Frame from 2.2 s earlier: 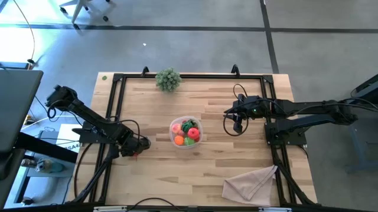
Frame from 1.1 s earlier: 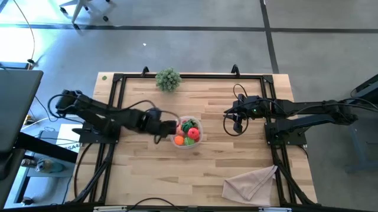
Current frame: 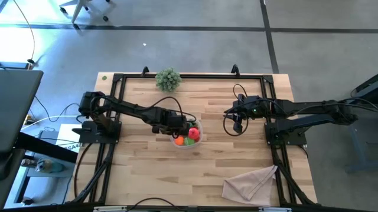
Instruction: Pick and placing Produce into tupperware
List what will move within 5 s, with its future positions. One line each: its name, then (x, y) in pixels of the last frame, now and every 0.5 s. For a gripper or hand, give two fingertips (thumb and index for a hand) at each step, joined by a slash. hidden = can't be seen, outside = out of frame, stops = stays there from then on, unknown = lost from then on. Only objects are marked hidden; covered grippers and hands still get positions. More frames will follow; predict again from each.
robot's left gripper: (174, 132)/(178, 132) (173, 132)/(179, 132) (172, 129)/(179, 131) (184, 116)/(188, 122) (194, 118)/(197, 125) (194, 126)/(195, 134) (182, 118)/(182, 121) (163, 113)/(163, 113) (145, 111)/(145, 111) (129, 111)/(129, 111) (129, 115)/(129, 115)
robot's right gripper: (223, 116)/(224, 113) (223, 116)/(224, 113) (223, 116)/(224, 113) (223, 116)/(224, 113) (223, 116)/(224, 113) (223, 116)/(224, 113) (223, 121)/(223, 118) (231, 117)/(231, 117) (235, 116)/(235, 116) (238, 115)/(238, 115) (246, 111)/(246, 111)

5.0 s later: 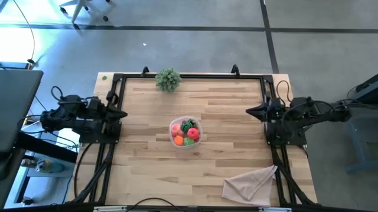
robot's left gripper: (128, 114)/(128, 114) (139, 119)/(139, 119) (144, 122)/(144, 122) (148, 125)/(148, 125) stops
robot's right gripper: (246, 111)/(246, 111) (248, 118)/(248, 118) (243, 123)/(243, 123) (240, 128)/(240, 128) stops

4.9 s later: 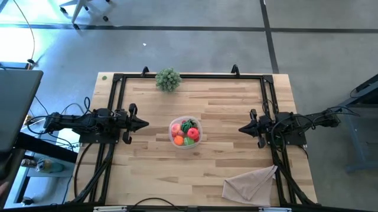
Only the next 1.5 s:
human hand: (7, 183)/(1, 182) (11, 170)/(1, 171) stops

